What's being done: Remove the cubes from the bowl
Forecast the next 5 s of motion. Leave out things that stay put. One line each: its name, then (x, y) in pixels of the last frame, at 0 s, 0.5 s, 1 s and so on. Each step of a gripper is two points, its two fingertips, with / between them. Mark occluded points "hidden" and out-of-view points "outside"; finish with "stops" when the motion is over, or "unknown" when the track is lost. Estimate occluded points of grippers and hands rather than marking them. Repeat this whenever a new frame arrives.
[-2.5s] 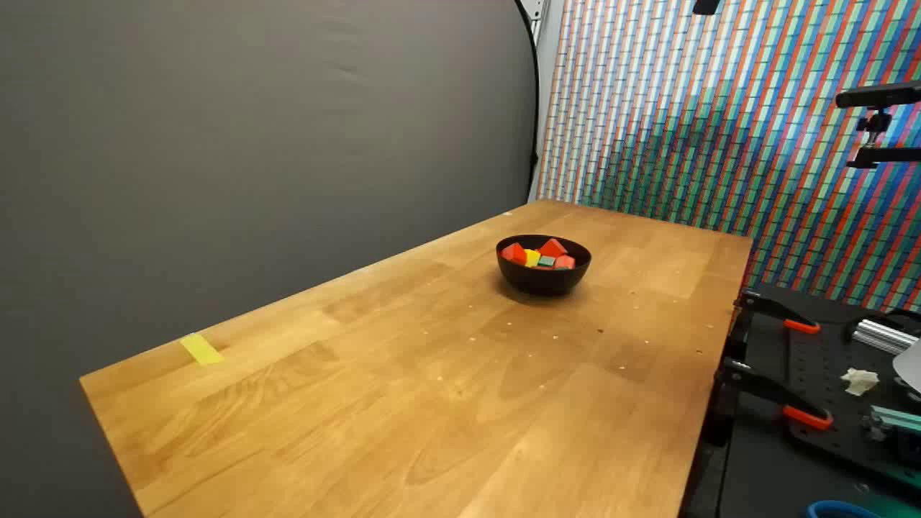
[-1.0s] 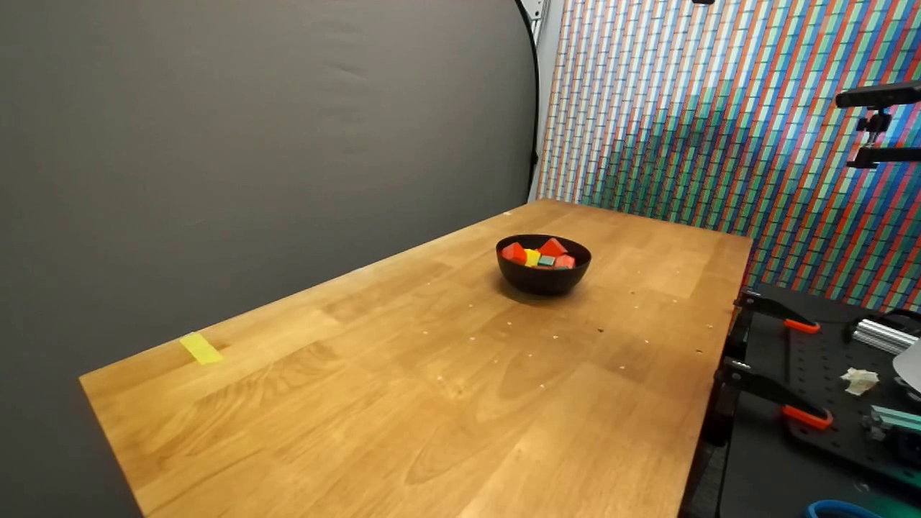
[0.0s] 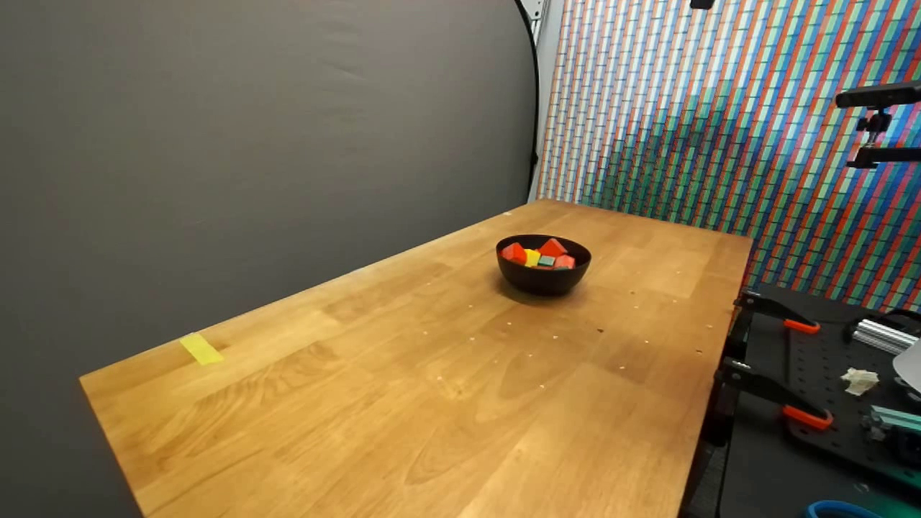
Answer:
gripper: (698, 8)/outside (592, 63)/(559, 55) (570, 120)/(535, 124) (575, 154)/(537, 159) (567, 219)/(529, 224) (554, 247)/(515, 250) (552, 255)/(513, 258) (540, 263)/(521, 264) (535, 260)/(533, 260) (535, 216)/(532, 216) (539, 205)/(526, 206)

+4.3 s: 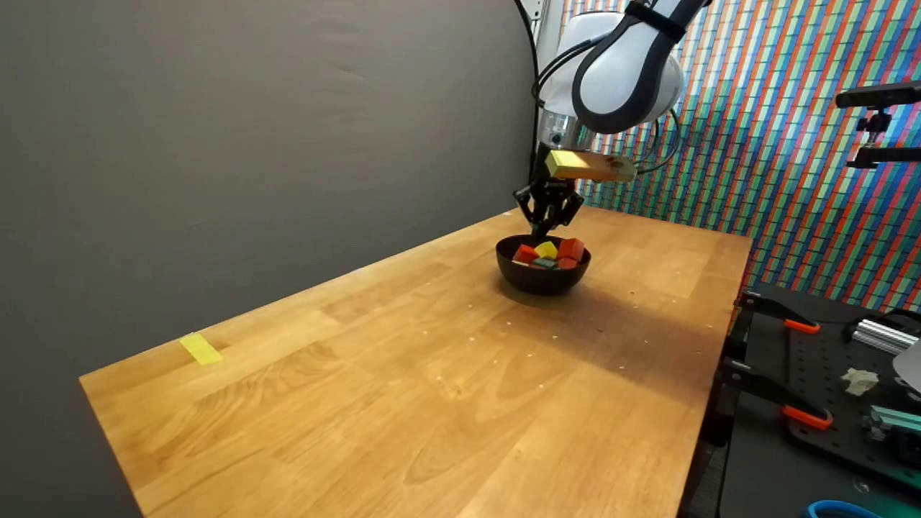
gripper: (538, 241)/(536, 241) (525, 196)/(523, 196) (559, 224)/(535, 230) (563, 234)/(523, 245) (560, 230)/(521, 239) (553, 241)/(513, 249) (544, 250)/(512, 257) (528, 251)/(512, 253) (520, 250)/(517, 250) (536, 254)/(508, 259) (544, 258)/(509, 264)

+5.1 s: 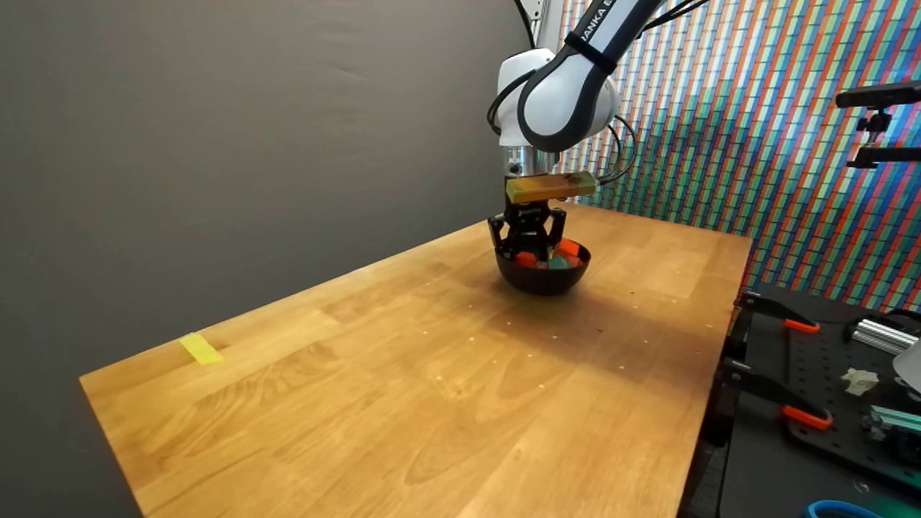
red cube: (525, 260) (526, 257) (510, 213) (493, 221) (481, 257) (480, 308) (481, 325) stops
gripper: (542, 264)/(513, 269) (537, 266)/(517, 270) (523, 216)/(503, 220) (501, 204)/(481, 208) (495, 257)/(476, 264) (486, 265)/(458, 277) (508, 229)/(467, 239) (558, 234)/(520, 244) (576, 233)/(538, 243) (579, 243)/(542, 254) (572, 259)/(546, 268)

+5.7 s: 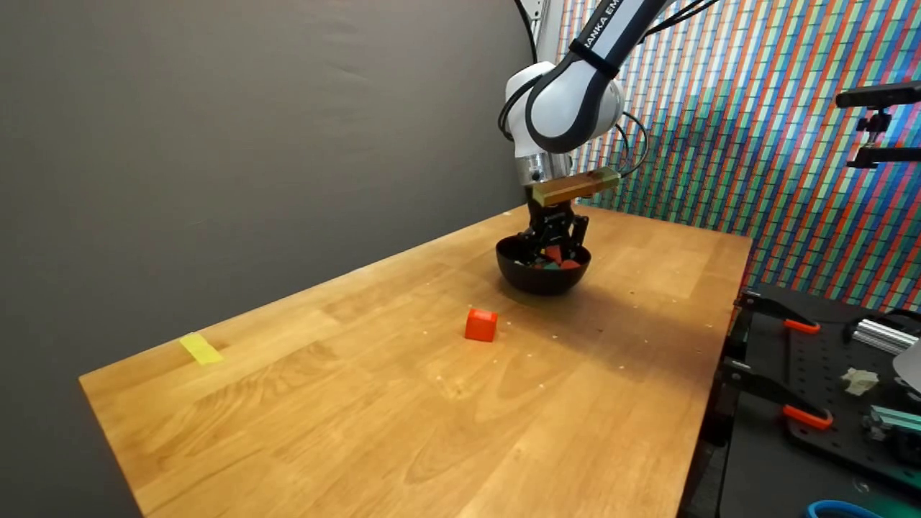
red cube: (555, 255) (546, 255) (536, 255) (531, 255) (534, 255) (538, 256) (540, 255) (540, 257) (538, 259) (532, 228) (508, 232)
yellow block: (538, 262) (529, 260) (519, 258) (514, 258) (518, 259) stops
gripper: (568, 272)/(554, 277) (550, 262)/(550, 262) (549, 244)/(534, 247) (559, 245)/(521, 251) (550, 251)/(518, 254) (549, 258)/(523, 259) (548, 254)/(523, 253) (545, 258)/(530, 257) (542, 261)/(527, 260) (540, 233)/(524, 231) (503, 187)/(486, 184)

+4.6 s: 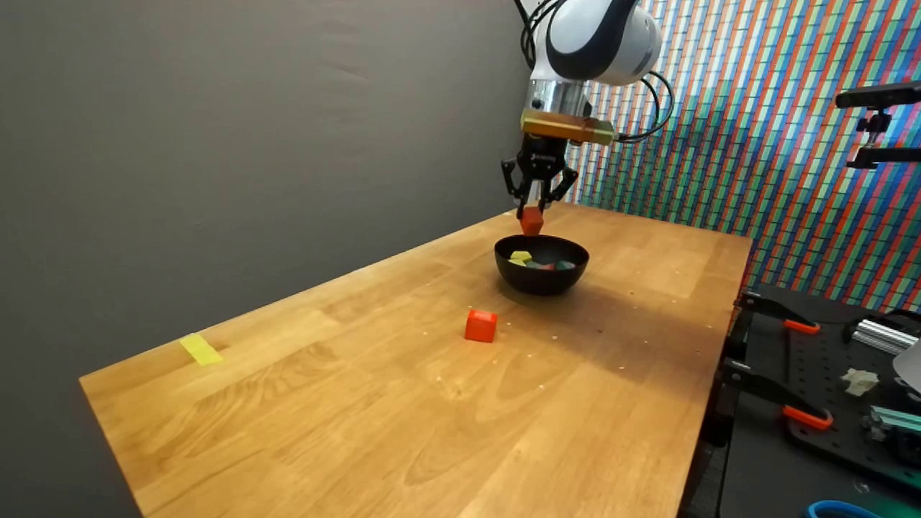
red cube: (531, 222) (502, 235) (473, 249) (455, 279) (458, 318) stops
gripper: (537, 220)/(520, 218) (494, 191)/(477, 188) (463, 232)/(445, 233) (461, 237)/(438, 240) (516, 210)/(471, 211) (563, 236)/(532, 235) (557, 247)/(531, 246) (540, 255)/(520, 253) (538, 257)/(516, 254) (544, 256)/(512, 254) (546, 259)/(503, 258)

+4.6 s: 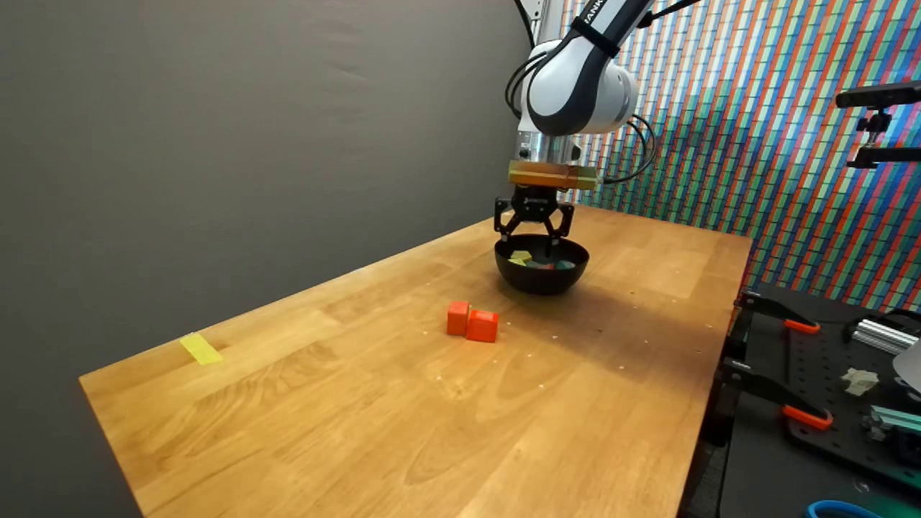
yellow block: (521, 260) (518, 259) (523, 258) (527, 250) (549, 225) (582, 219) (586, 240) (589, 258) stops
gripper: (545, 257)/(510, 255) (544, 260)/(503, 259) (536, 266)/(515, 265) (538, 261)/(516, 259) (561, 198)/(541, 196) (594, 231)/(573, 230) (602, 261)/(575, 259) (588, 221)/(546, 213) (545, 169)/(505, 153) (533, 229)/(517, 225) (563, 261)/(528, 258)

